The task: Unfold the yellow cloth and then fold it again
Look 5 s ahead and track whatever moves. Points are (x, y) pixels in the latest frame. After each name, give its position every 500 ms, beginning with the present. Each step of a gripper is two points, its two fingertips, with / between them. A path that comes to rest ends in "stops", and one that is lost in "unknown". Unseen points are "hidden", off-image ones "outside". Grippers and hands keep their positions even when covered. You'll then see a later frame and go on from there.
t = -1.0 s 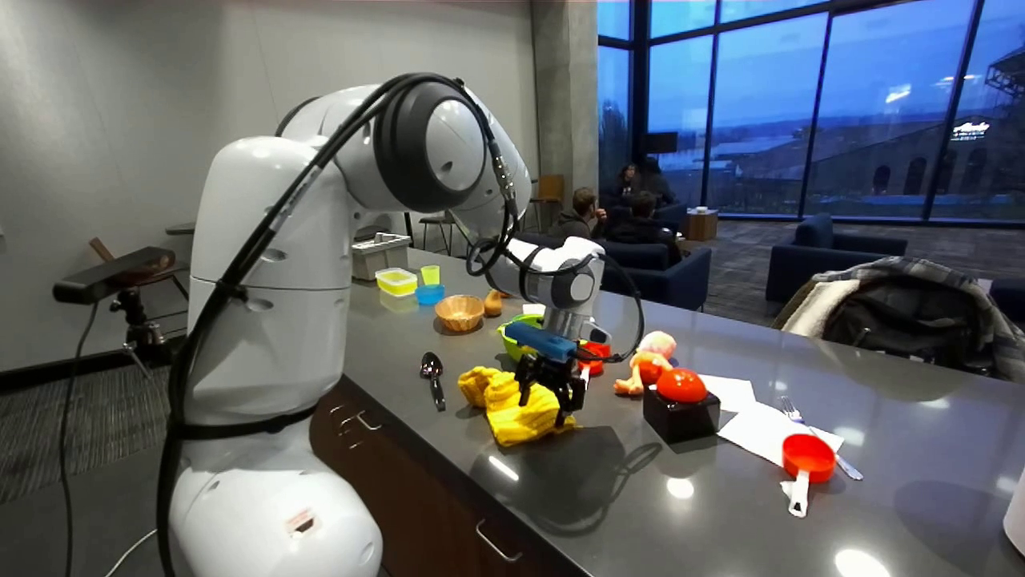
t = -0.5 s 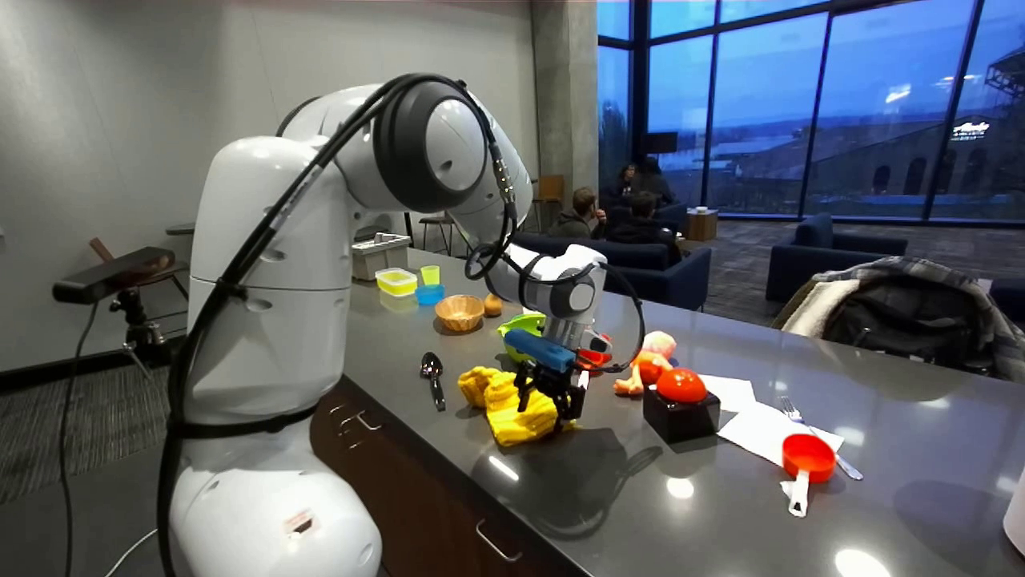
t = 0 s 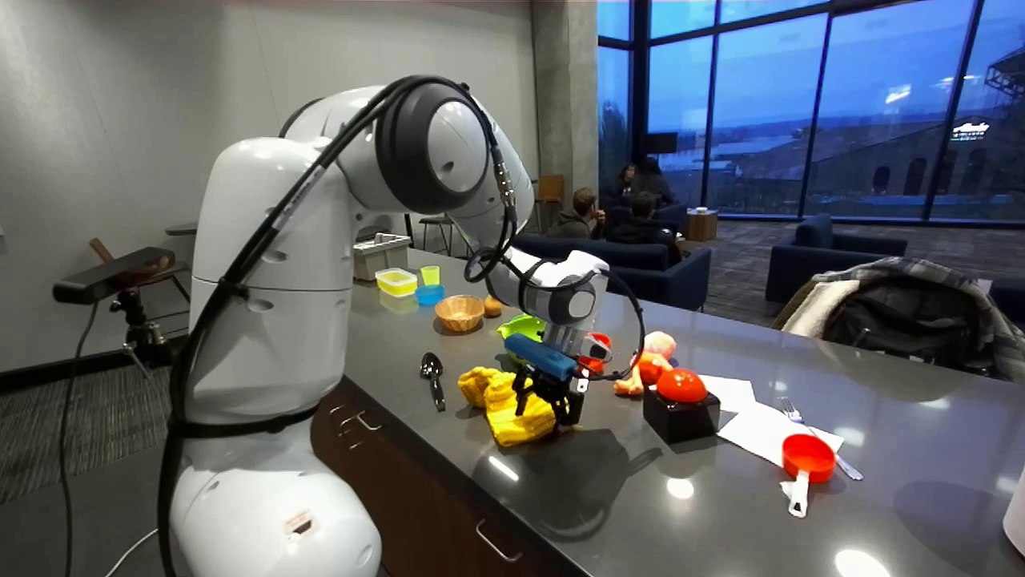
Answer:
yellow knitted cloth: (516, 406) (516, 406) (514, 406) (519, 399) (526, 391) (535, 390) (542, 403) (545, 419) (549, 431) (558, 437) (561, 439)
gripper: (553, 438)/(520, 416) (545, 441)/(524, 427) (535, 435)/(533, 434) (542, 411)/(540, 410) (545, 353)/(543, 353) (553, 349)/(551, 349) (567, 375)/(565, 374) (575, 408)/(573, 408) (585, 431)/(583, 430) (602, 441)/(585, 433) (617, 431)/(579, 414)

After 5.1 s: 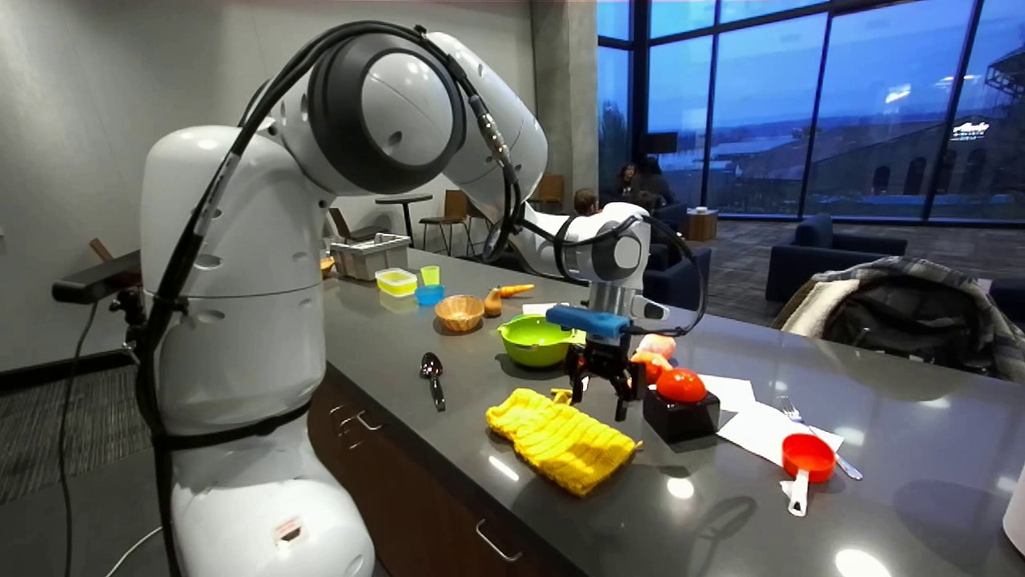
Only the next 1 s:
gripper: (619, 421)/(578, 404) (602, 387)/(566, 374) (579, 354)/(547, 346)

